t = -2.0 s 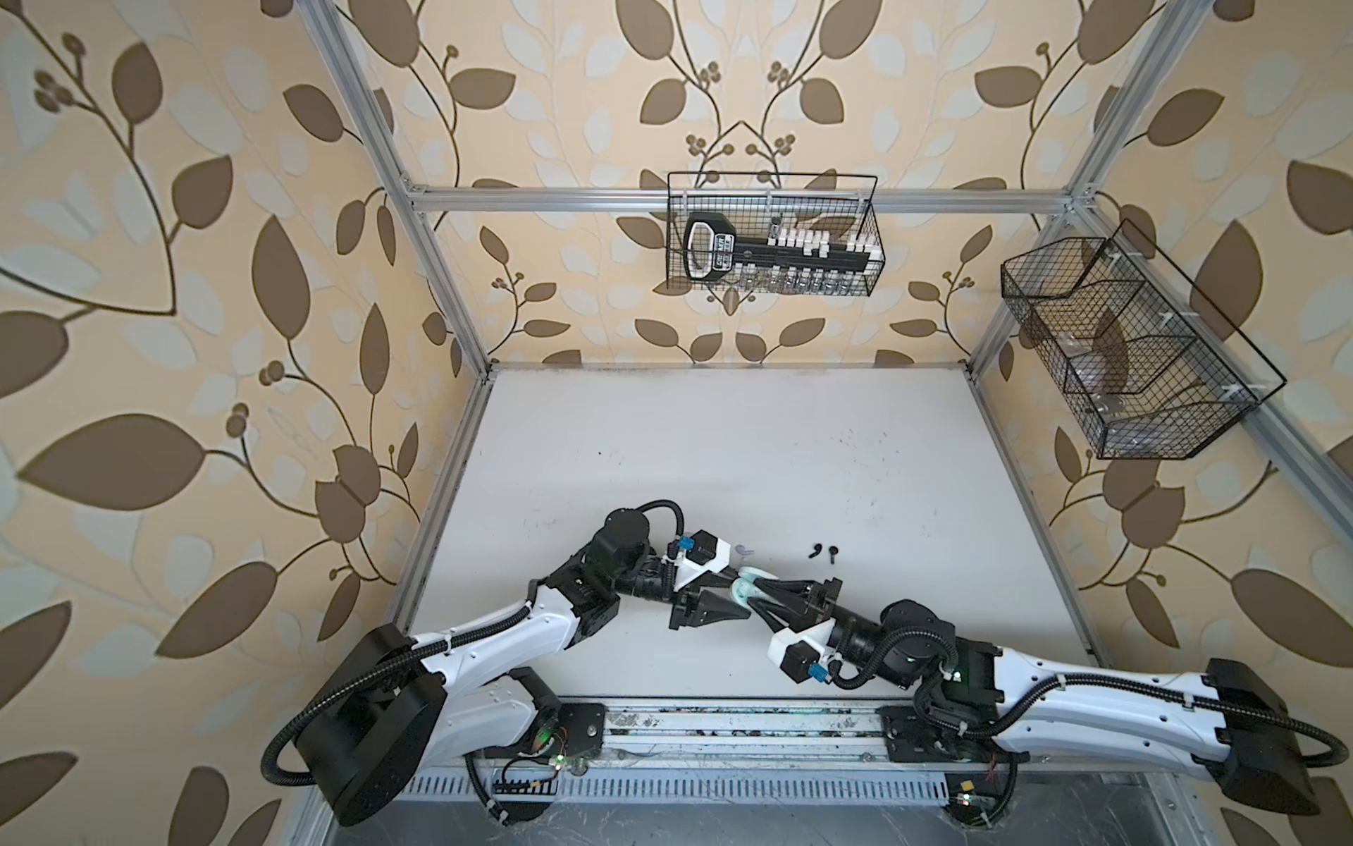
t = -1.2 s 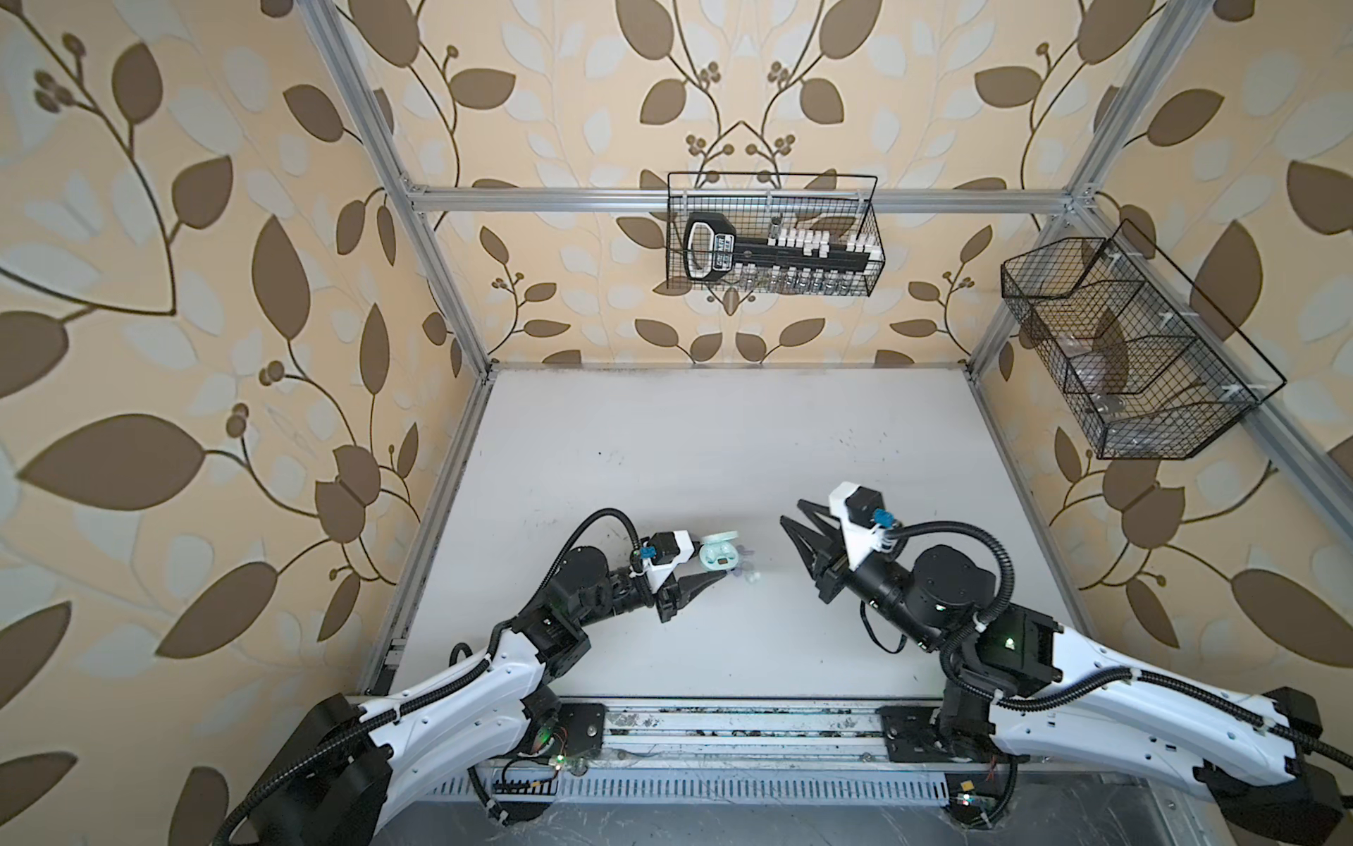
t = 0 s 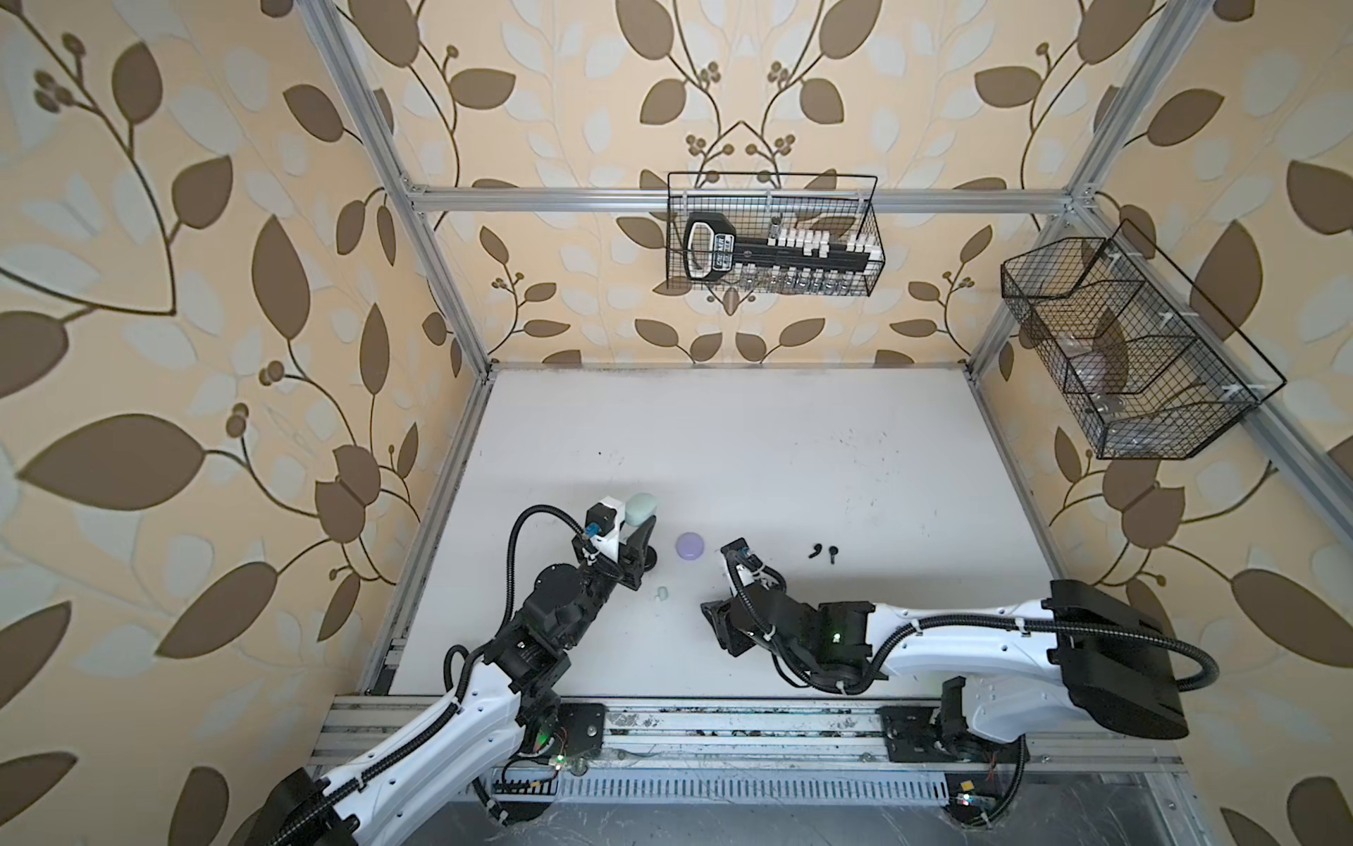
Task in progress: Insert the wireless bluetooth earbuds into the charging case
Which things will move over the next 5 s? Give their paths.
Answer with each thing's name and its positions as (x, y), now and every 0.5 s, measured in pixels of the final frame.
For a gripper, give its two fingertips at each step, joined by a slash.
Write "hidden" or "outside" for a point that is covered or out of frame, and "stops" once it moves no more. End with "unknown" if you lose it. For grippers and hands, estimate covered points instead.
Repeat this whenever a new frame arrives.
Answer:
mint green charging case: (638, 512) (669, 538) (700, 564) (709, 568) (711, 565) (713, 563) (716, 563) (718, 563) (719, 550) (685, 531) (647, 516)
first mint green earbud: hidden hidden hidden hidden hidden hidden hidden (710, 569) (710, 556) (677, 538) (643, 525)
left gripper: (630, 514)/(653, 518) (660, 534)/(680, 550) (690, 554)/(707, 582) (698, 557)/(715, 587) (701, 554)/(717, 584) (705, 551)/(720, 583) (706, 553)/(723, 585) (708, 556)/(727, 587) (707, 546)/(727, 575) (672, 534)/(698, 555) (636, 524)/(668, 536)
right gripper: (702, 607)/(712, 603) (711, 595)/(729, 579) (719, 584)/(745, 555) (720, 585)/(746, 551) (720, 585)/(745, 551) (722, 575)/(748, 546) (724, 564)/(751, 535) (727, 552)/(754, 525) (729, 532)/(759, 508) (742, 555)/(773, 539) (705, 598)/(723, 590)

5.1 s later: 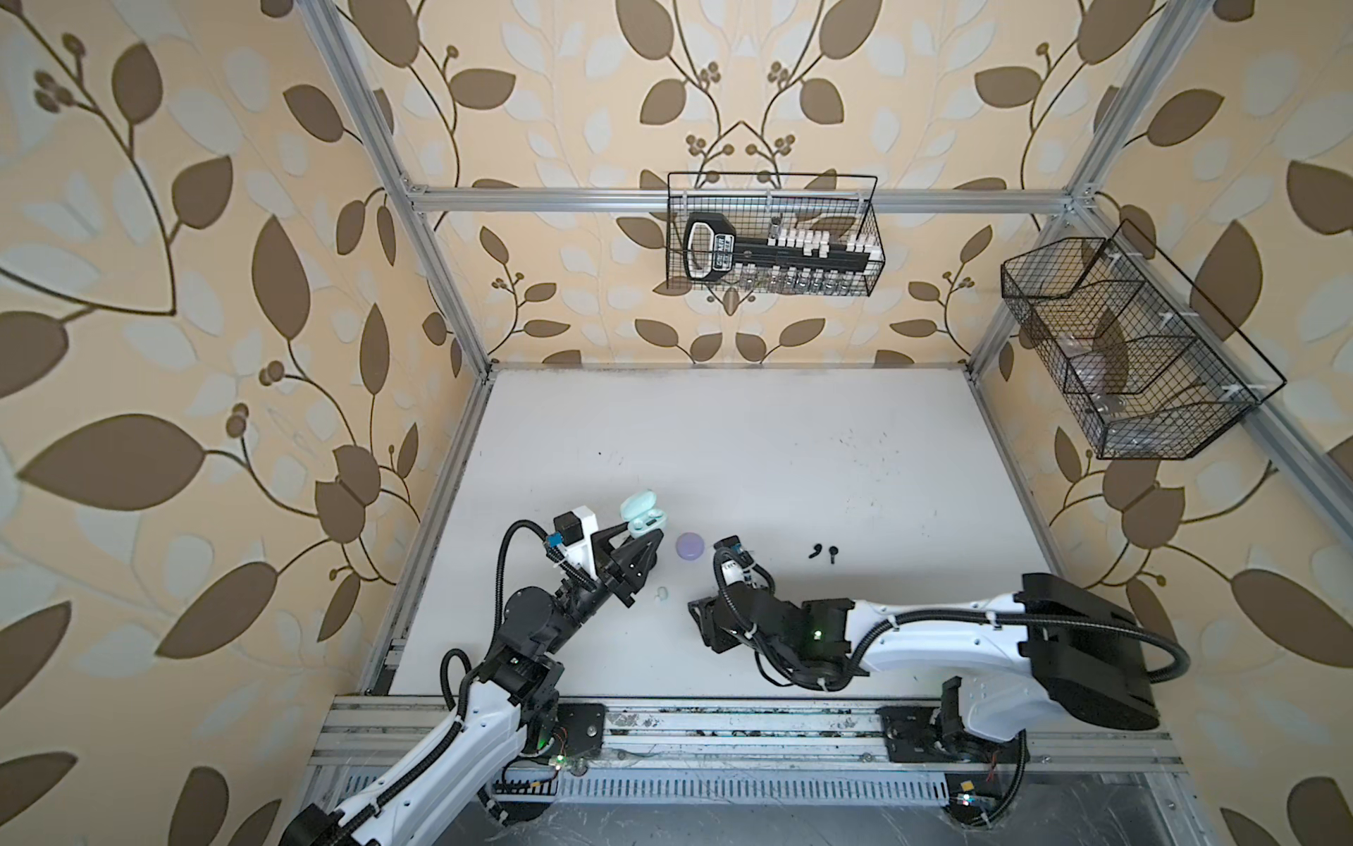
mint green charging case: (643, 514) (617, 516) (613, 520) (613, 520) (624, 520) (652, 533) (680, 545) (693, 552) stops
first mint green earbud: (638, 522) (615, 527) (611, 531) (611, 531) (619, 529) (647, 540) (674, 552) (686, 559) (686, 559) (685, 558) hidden
left gripper: (632, 522)/(664, 533) (607, 529)/(638, 533) (605, 531)/(636, 535) (605, 531)/(636, 535) (613, 531)/(645, 537) (640, 539)/(669, 552) (668, 547)/(694, 567) (681, 552)/(705, 576) stops
right gripper: (689, 605)/(704, 599) (651, 601)/(664, 590) (645, 596)/(662, 586) (641, 596)/(657, 586) (655, 599)/(664, 590) (685, 575)/(694, 568) (715, 551)/(724, 546) (716, 541)/(724, 537) (701, 547)/(709, 542) (687, 552)/(696, 547) (684, 554)/(693, 550)

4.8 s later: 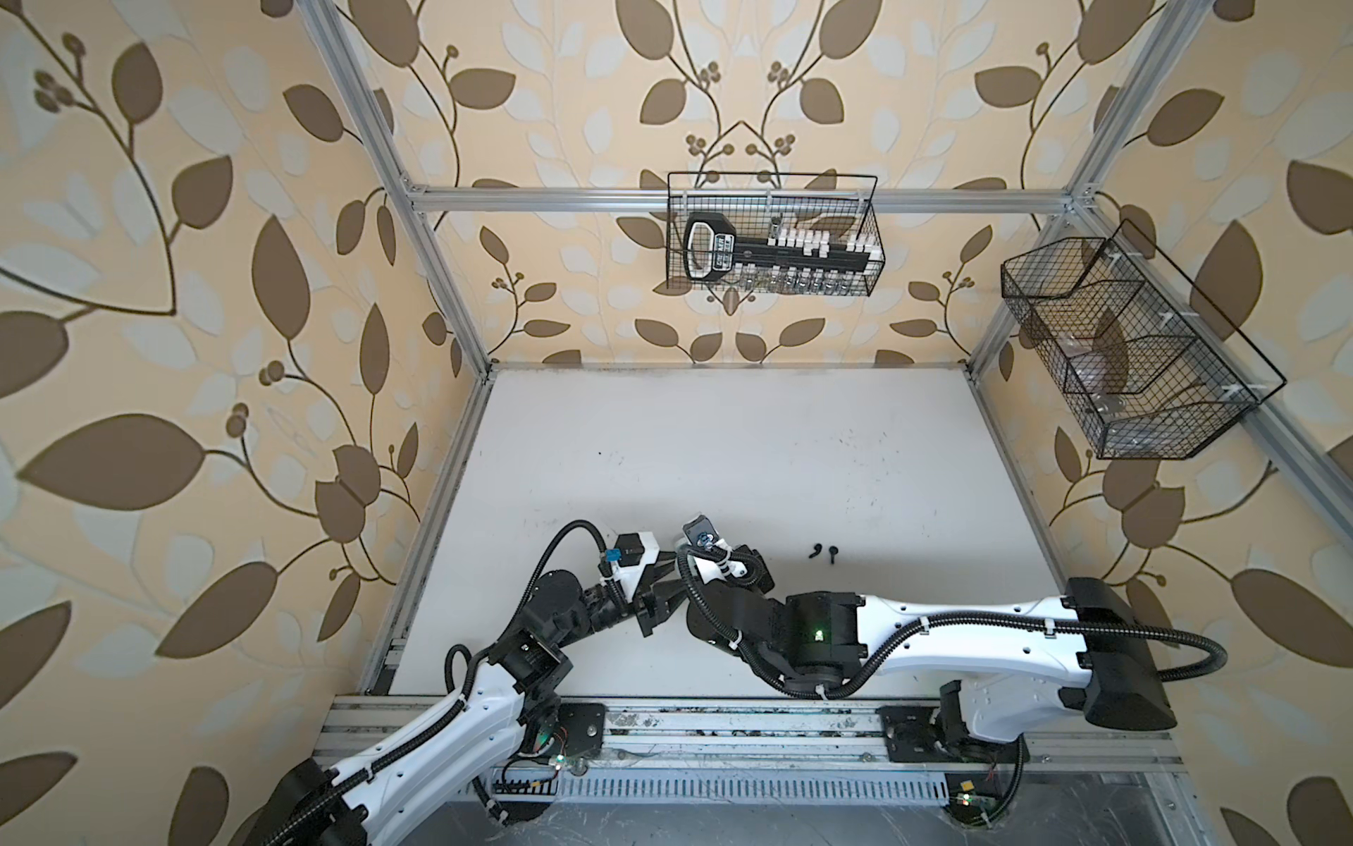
mint green charging case: (691, 554) (691, 554) (699, 572) (706, 590) stops
left gripper: (681, 554)/(704, 577) (681, 554)/(704, 577) (686, 567)/(708, 595) (691, 580)/(712, 613) stops
right gripper: (681, 554)/(689, 550) (689, 554)/(698, 550) (740, 531)/(753, 526) (791, 508)/(808, 501) (774, 523)/(789, 522) (757, 539)/(770, 544) (740, 554)/(751, 565) (732, 557)/(743, 569) (736, 560)/(746, 571) (758, 558)/(768, 570) (780, 552)/(789, 541)

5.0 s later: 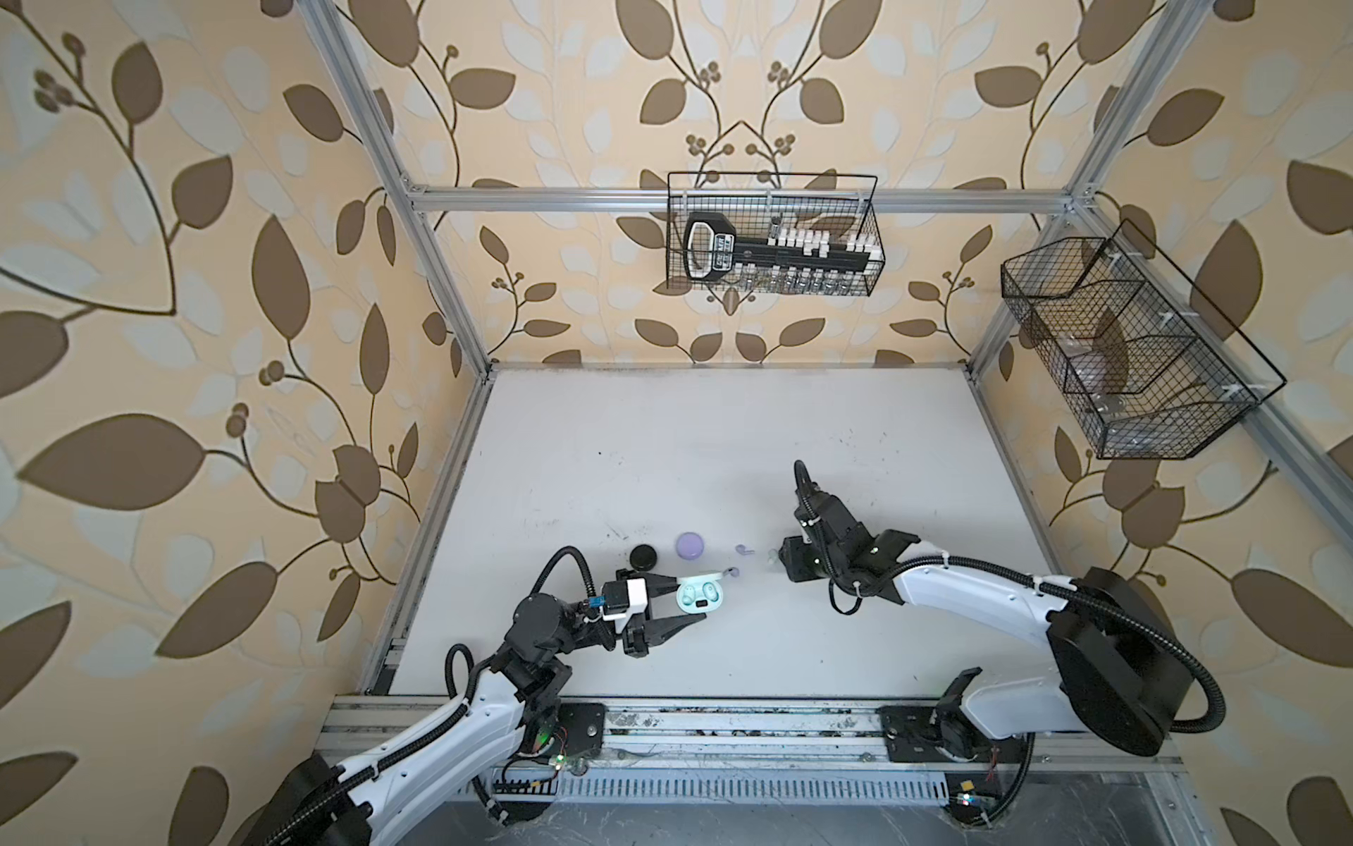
right gripper: (780, 552)/(789, 541) (761, 556)/(772, 541) (753, 556)/(763, 539) (745, 558)/(758, 541) (738, 558)/(751, 541) (733, 568)/(745, 552) (730, 574)/(741, 561) (727, 578)/(735, 567) stops

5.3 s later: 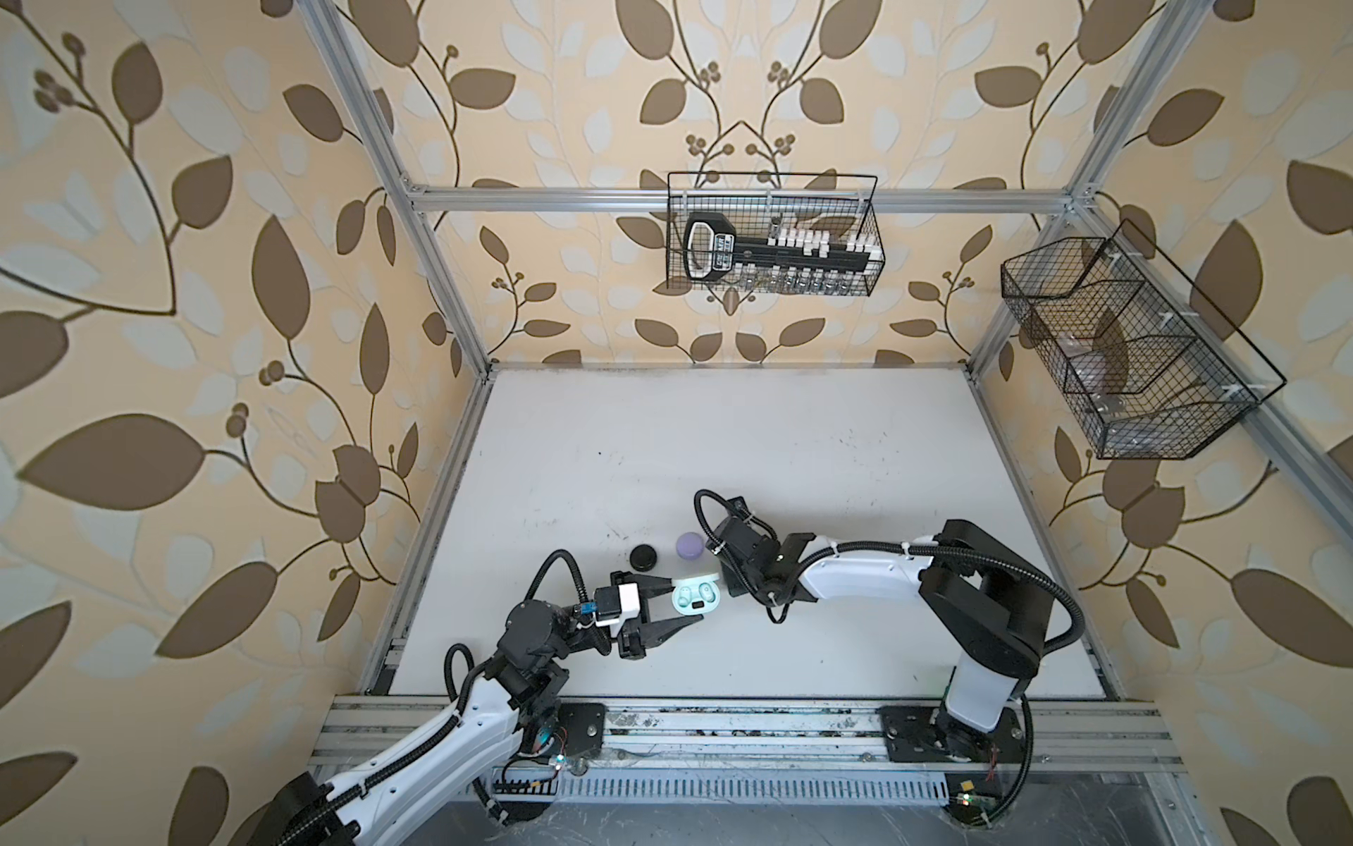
second mint green earbud: hidden hidden hidden hidden (763, 543) (771, 546) (729, 573) (710, 580) hidden hidden hidden
right gripper: (723, 575)/(729, 567) (723, 575)/(729, 567) (728, 578)/(734, 569) (739, 570)/(747, 562) (761, 545)/(772, 538) (768, 548)/(781, 538) (725, 577)/(737, 561) (705, 582)/(718, 566) (702, 586)/(714, 570) stops

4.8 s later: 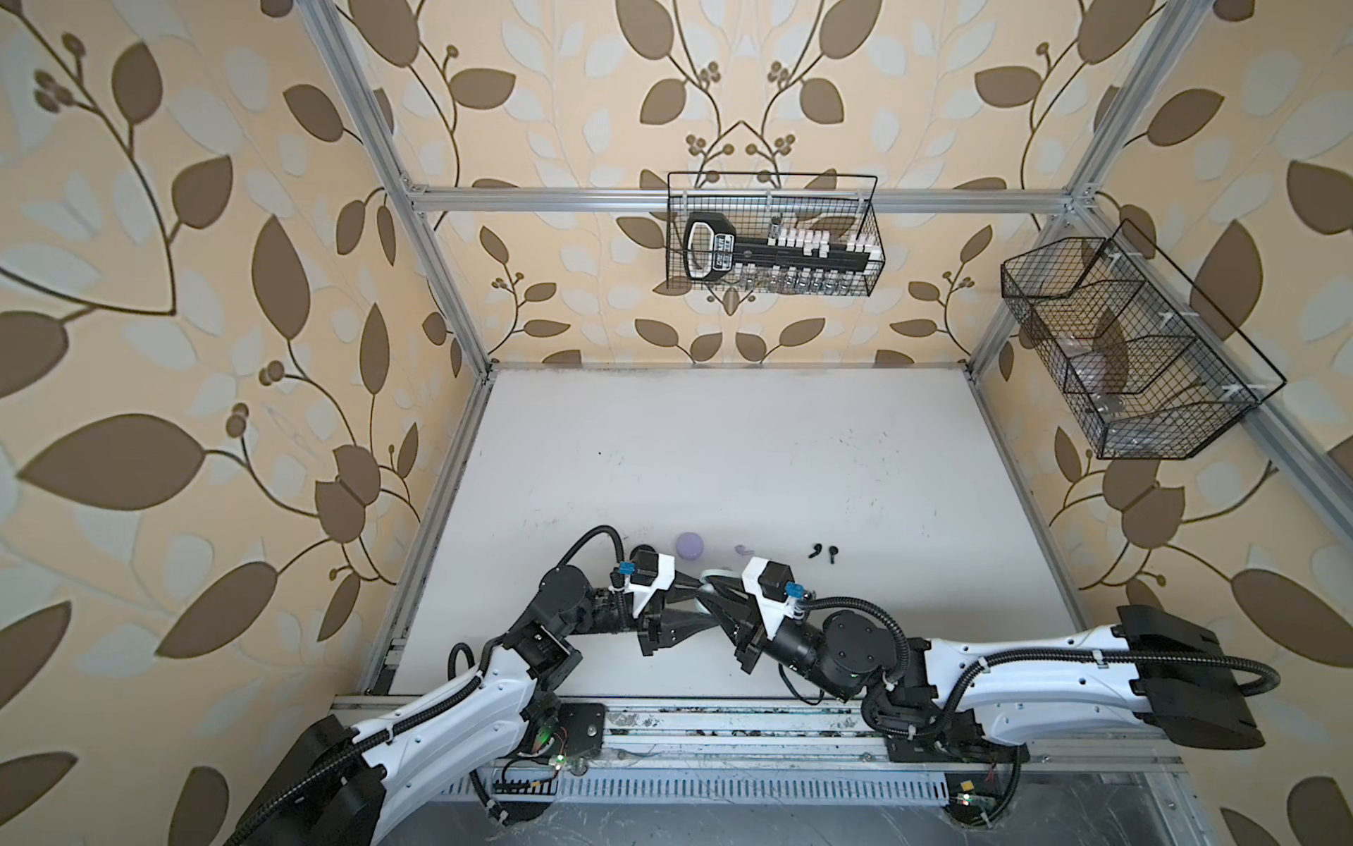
mint green charging case: (717, 592) (717, 592) (715, 591) (715, 587) (716, 588) (716, 588) (717, 566) (733, 516) (752, 504) (768, 502) (772, 506)
left gripper: (704, 584)/(723, 618) (704, 584)/(723, 619) (702, 582)/(721, 616) (700, 578)/(719, 612) (702, 577)/(720, 611) (704, 575)/(721, 609) (706, 556)/(724, 585) (724, 512)/(748, 526) (741, 503)/(766, 511) (757, 502)/(783, 508) (761, 497)/(789, 507)
right gripper: (696, 592)/(708, 577) (696, 592)/(708, 577) (699, 596)/(713, 576) (739, 536)/(755, 516) (733, 546)/(747, 527) (717, 569)/(730, 549) (747, 543)/(763, 527) (827, 499)/(848, 497) (830, 498)/(851, 495) (833, 493)/(855, 492) (839, 489)/(861, 491)

